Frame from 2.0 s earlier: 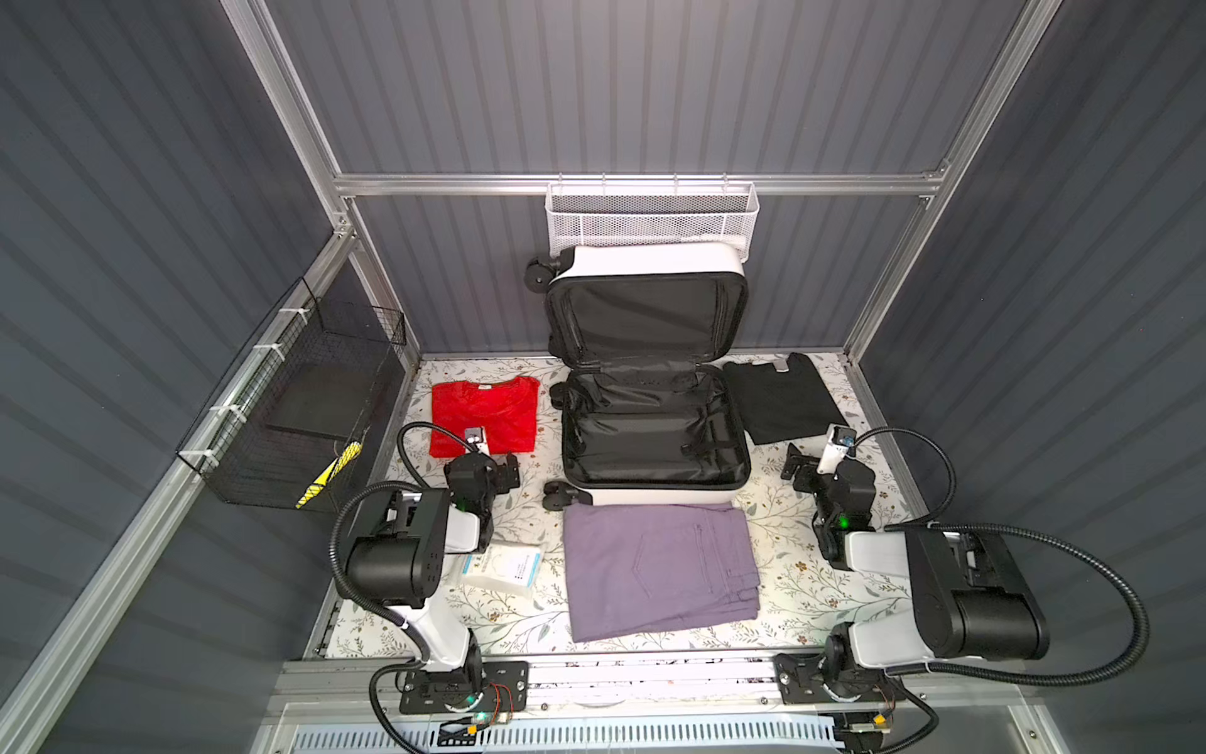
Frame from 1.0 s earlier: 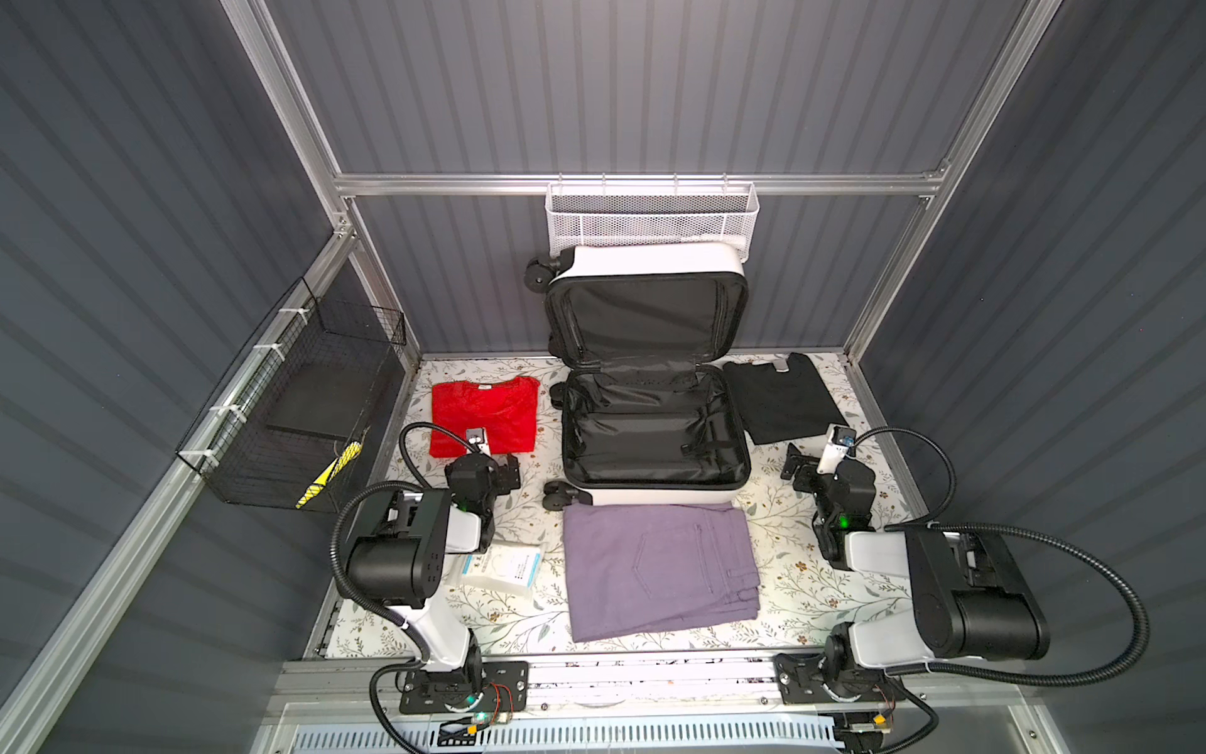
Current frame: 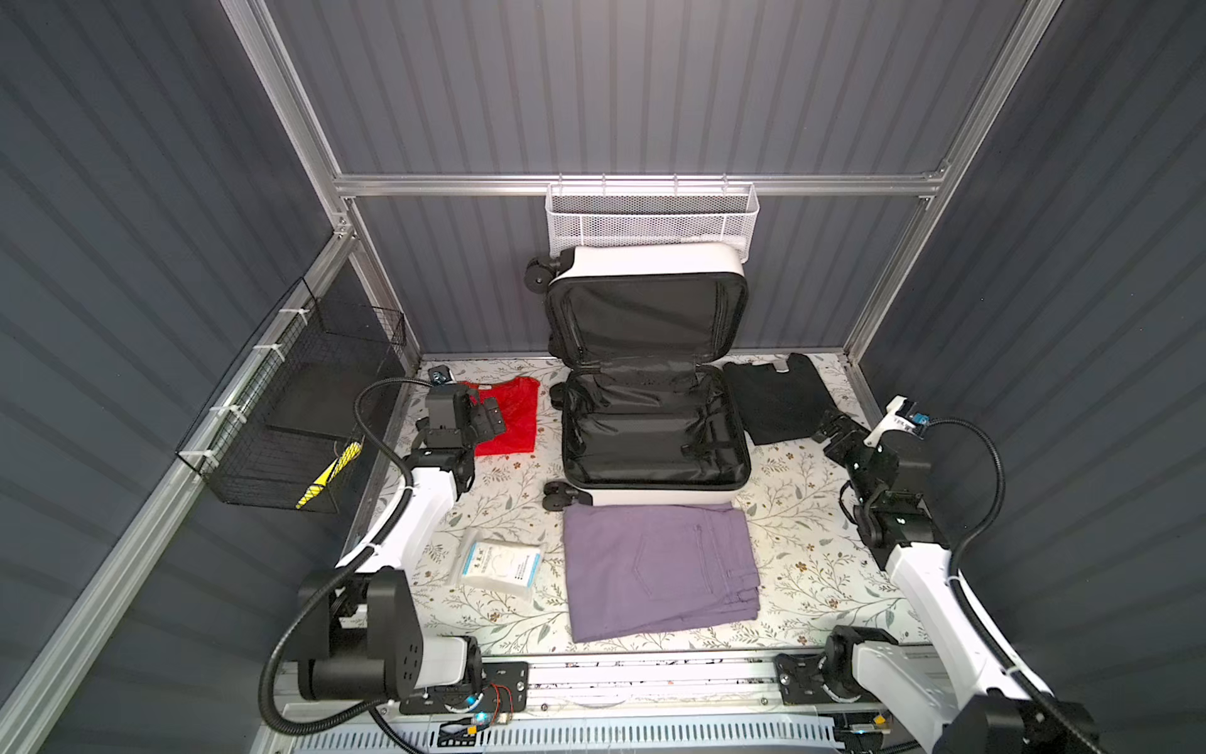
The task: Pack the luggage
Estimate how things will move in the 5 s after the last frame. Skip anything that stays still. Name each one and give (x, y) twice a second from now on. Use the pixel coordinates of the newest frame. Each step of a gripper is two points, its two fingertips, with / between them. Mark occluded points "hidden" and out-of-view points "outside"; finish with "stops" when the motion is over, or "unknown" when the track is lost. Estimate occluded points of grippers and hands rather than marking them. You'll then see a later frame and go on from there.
folded purple trousers: (660, 569) (660, 569) (660, 569) (660, 569) (660, 569) (660, 569) (660, 569) (661, 569) (661, 541) (667, 458) (663, 415)
robot's left gripper: (443, 420)/(490, 406) (500, 475)/(544, 461) (523, 532)/(559, 519) (554, 537)/(585, 531) (552, 544)/(582, 539) (559, 544)/(587, 540) (570, 542)/(590, 539) (583, 537)/(584, 536) (587, 492)/(588, 491) (604, 410)/(606, 410) (589, 384)/(591, 384)
robot's right gripper: (826, 408)/(866, 434) (774, 473)/(802, 492) (745, 530)/(773, 546) (742, 531)/(770, 547) (736, 534)/(764, 549) (730, 537)/(757, 551) (725, 540)/(744, 549) (732, 542)/(736, 544) (742, 520)/(745, 522) (741, 442)/(745, 444) (733, 393)/(736, 396)

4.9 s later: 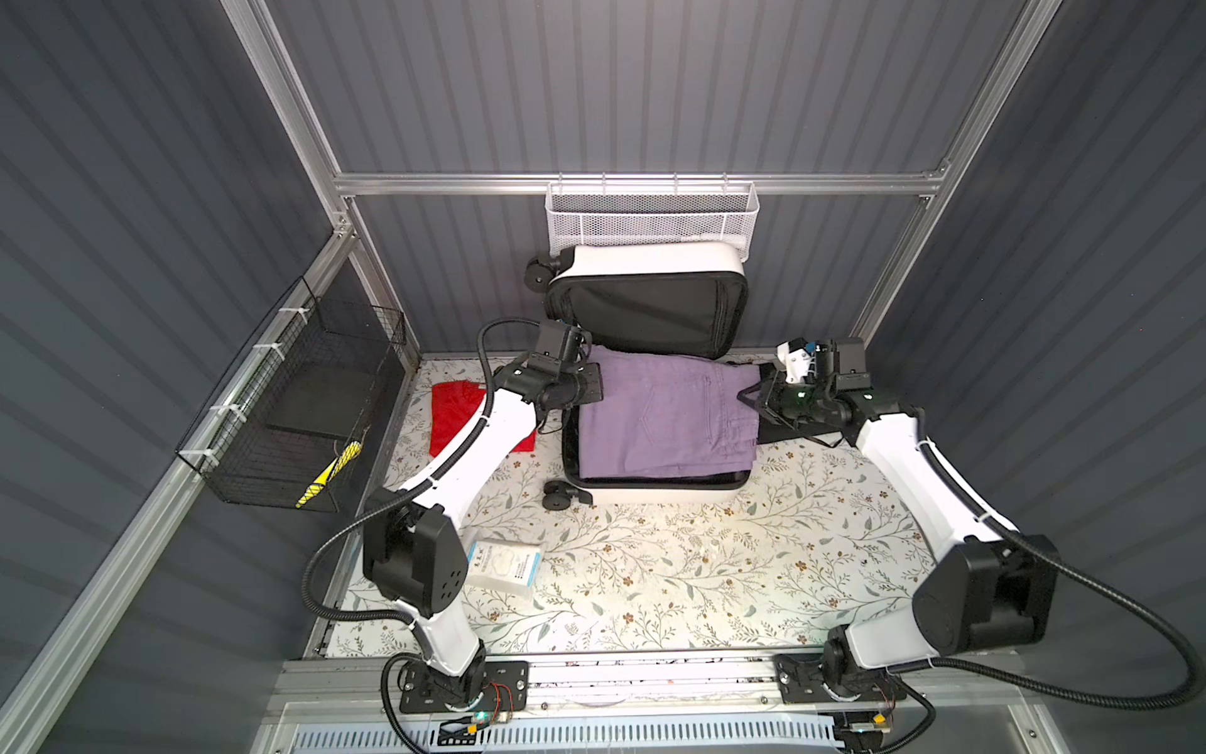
folded purple trousers: (665, 413) (658, 422) (652, 432) stops
folded black T-shirt: (784, 400) (784, 400) (784, 400) (784, 400) (784, 400) (784, 400) (784, 400) (784, 400) (785, 403) (789, 416) (798, 450)
robot's left gripper: (589, 383)/(590, 383) (590, 391)/(592, 391) (583, 403)/(584, 403) (559, 382)/(602, 382) (584, 380)/(627, 382) (584, 425)/(626, 426) (583, 417)/(625, 417) (594, 389)/(637, 386) (608, 390)/(649, 385) (619, 392)/(660, 386) (630, 397)/(671, 392)
robot's right gripper: (739, 396)/(742, 399) (724, 399)/(727, 402) (708, 415)/(712, 418) (714, 385)/(737, 401) (691, 396)/(715, 408) (681, 416)/(706, 429) (755, 369)/(780, 388) (769, 381)/(793, 402) (763, 400)/(786, 419) (778, 417)/(797, 439) (782, 452)/(802, 476)

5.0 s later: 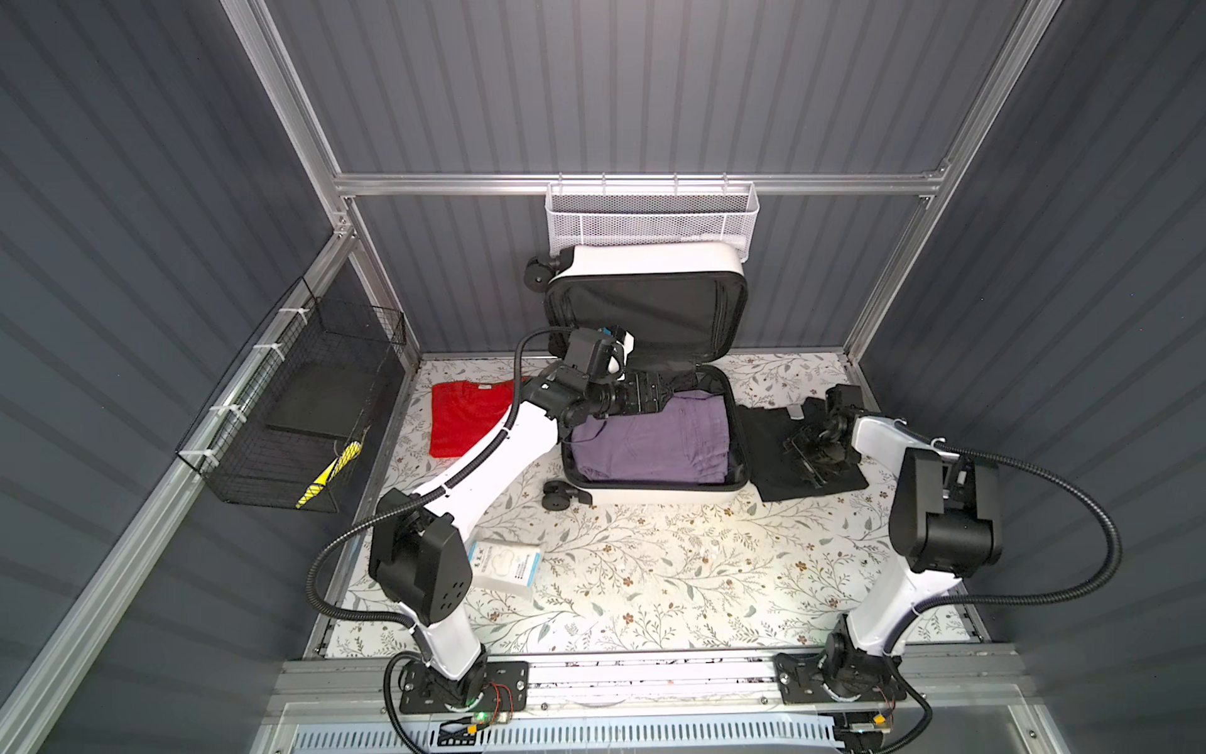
folded black T-shirt: (799, 452) (803, 479) (808, 507) (808, 507) (819, 530) stops
robot's left gripper: (630, 398)/(671, 392) (632, 406)/(674, 402) (637, 430)/(679, 428) (655, 481)/(699, 482) (700, 528)/(748, 537) (730, 534)/(777, 542) (740, 536)/(782, 541) (754, 532)/(793, 537) (769, 533)/(784, 535) (779, 511)/(782, 511) (775, 512)/(778, 513)
robot's right gripper: (783, 454)/(802, 479) (784, 483)/(803, 510) (792, 507)/(815, 537) (782, 495)/(804, 523) (795, 513)/(814, 546) (813, 492)/(834, 526) (819, 513)/(837, 548) (817, 512)/(833, 547) (818, 511)/(833, 546) (861, 486)/(882, 523) (866, 521)/(887, 562)

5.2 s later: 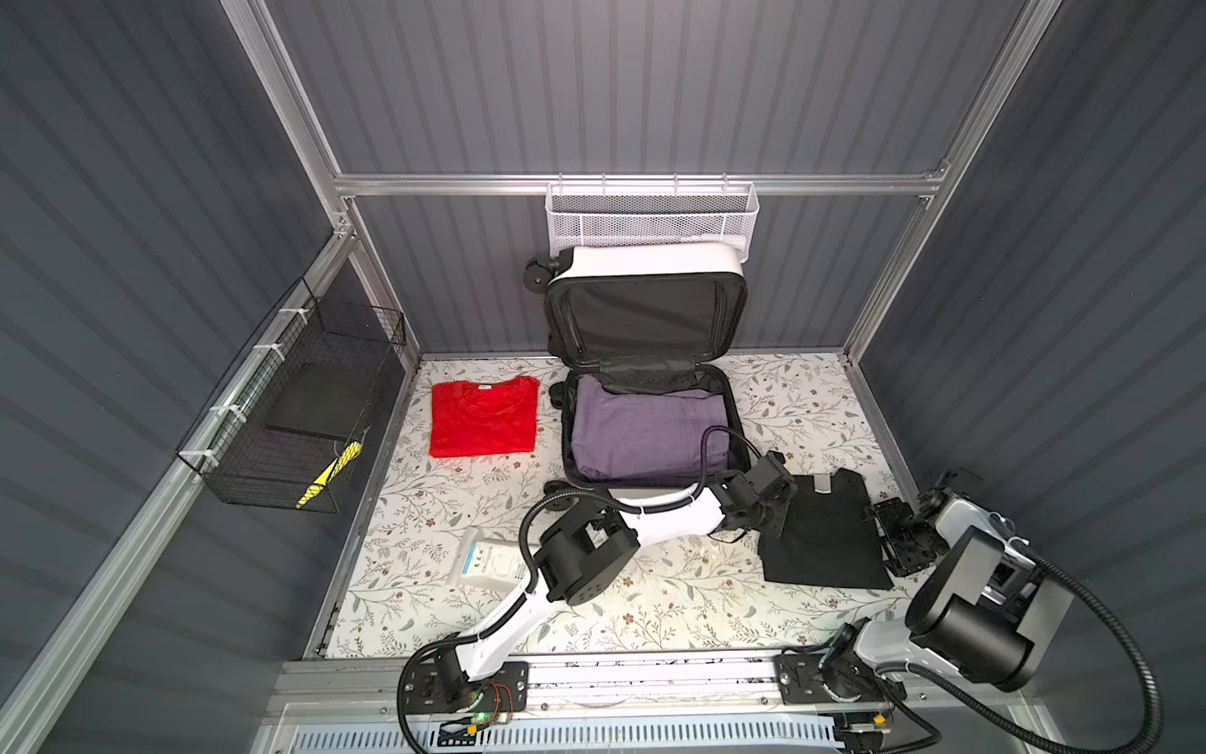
folded black T-shirt: (823, 532) (822, 530) (827, 515) (793, 465) (715, 419) (665, 417) (646, 428) stops
robot's left gripper: (775, 513)/(778, 514) (776, 513)/(779, 514) (795, 494)/(798, 495) (760, 427)/(764, 427) (660, 395)/(663, 395) (611, 391)/(614, 390) (578, 414)/(613, 410) (578, 390)/(617, 383) (595, 421)/(631, 411) (594, 421)/(630, 411) (551, 395)/(590, 383)
robot's right gripper: (864, 521)/(884, 562) (859, 532)/(862, 538) (866, 510)/(867, 514) (849, 463)/(849, 467) (762, 417)/(764, 420) (706, 407)/(708, 410) (695, 414)/(708, 431) (694, 384)/(709, 402) (669, 405)/(684, 422) (676, 395)/(691, 413) (665, 417)/(681, 434)

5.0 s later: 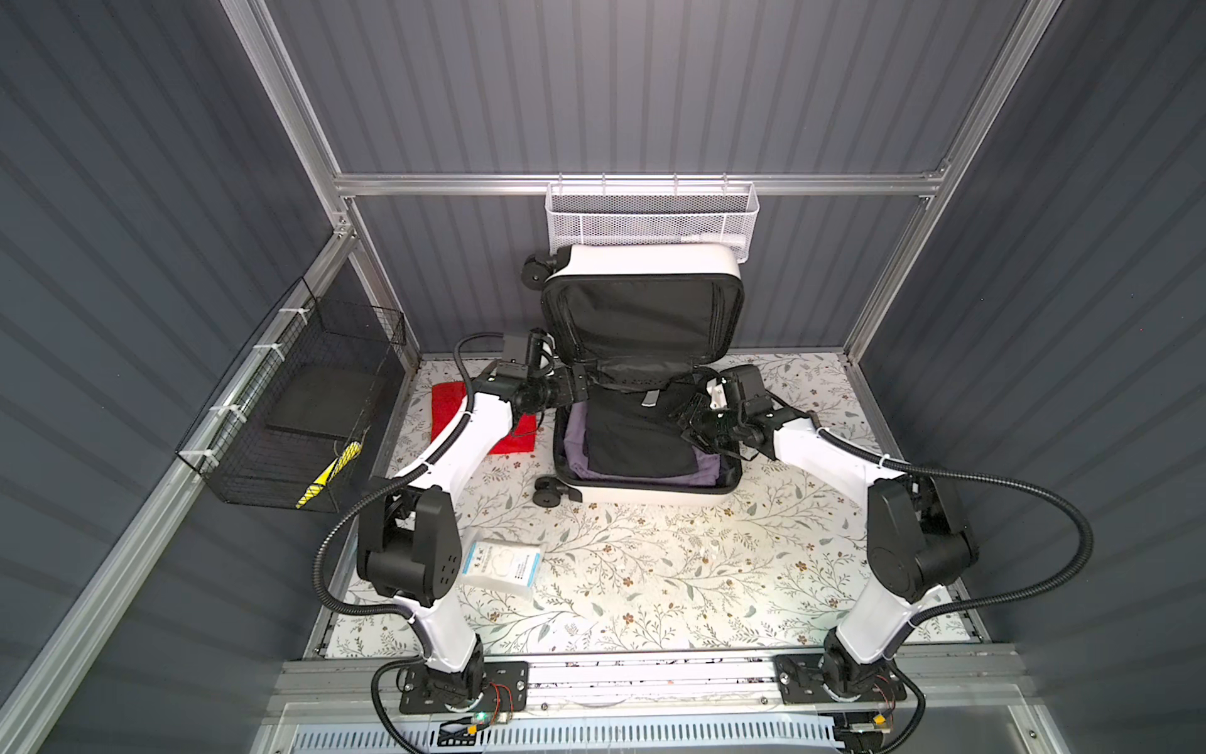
folded purple trousers: (643, 435) (643, 435) (644, 435) (664, 438) (680, 440) stops
folded black T-shirt: (643, 432) (643, 432) (645, 432) (664, 435) (679, 438) stops
folded red T-shirt: (484, 417) (484, 417) (484, 417) (484, 417) (484, 417) (484, 417) (484, 417) (484, 417) (484, 417) (490, 422) (506, 436)
open white suitcase with black lining: (643, 373) (643, 373) (644, 373) (661, 374) (676, 375) stops
robot's left gripper: (551, 395)/(590, 383) (533, 422)/(572, 411) (547, 429)/(584, 418) (579, 429)/(616, 420) (596, 428)/(634, 421) (514, 417)/(558, 407) (505, 450)/(538, 448) (511, 441)/(537, 441) (517, 447)/(537, 448) (527, 449)/(530, 449) (542, 468)/(543, 468)
robot's right gripper: (665, 417)/(681, 434) (685, 419)/(701, 437) (709, 424)/(725, 443) (729, 421)/(747, 444) (748, 437)/(767, 462) (753, 404)/(781, 435) (774, 392)/(790, 429) (720, 406)/(736, 433) (652, 452)/(677, 467) (644, 457)/(671, 470) (641, 450)/(668, 462)

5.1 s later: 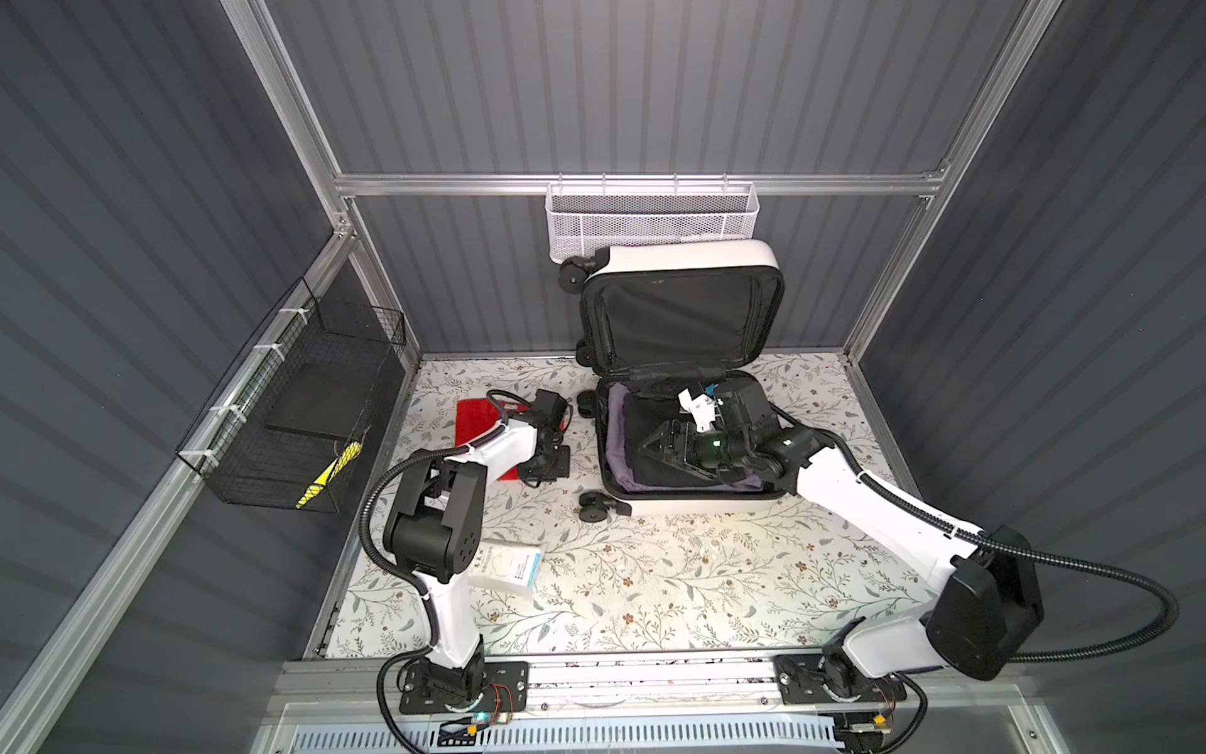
folded red T-shirt: (509, 439) (518, 449) (518, 449) (518, 449) (518, 449) (518, 449) (517, 449) (516, 449) (548, 429) (580, 410) (612, 390)
robot's left gripper: (551, 476)/(552, 476) (508, 452)/(547, 445) (467, 443)/(507, 433) (458, 438)/(497, 431) (455, 433)/(493, 425) (460, 435)/(497, 427) (466, 434)/(498, 424) (485, 428)/(486, 427) (480, 396)/(483, 394) (504, 376)/(507, 374) (569, 365)/(573, 364)
robot's right gripper: (639, 447)/(667, 460) (607, 447)/(638, 454) (561, 464)/(595, 464) (543, 476)/(578, 473) (541, 484)/(577, 479) (541, 487)/(578, 482) (537, 486)/(569, 484) (548, 482)/(550, 482) (542, 430)/(544, 430) (574, 421)/(576, 421) (667, 417)/(669, 417)

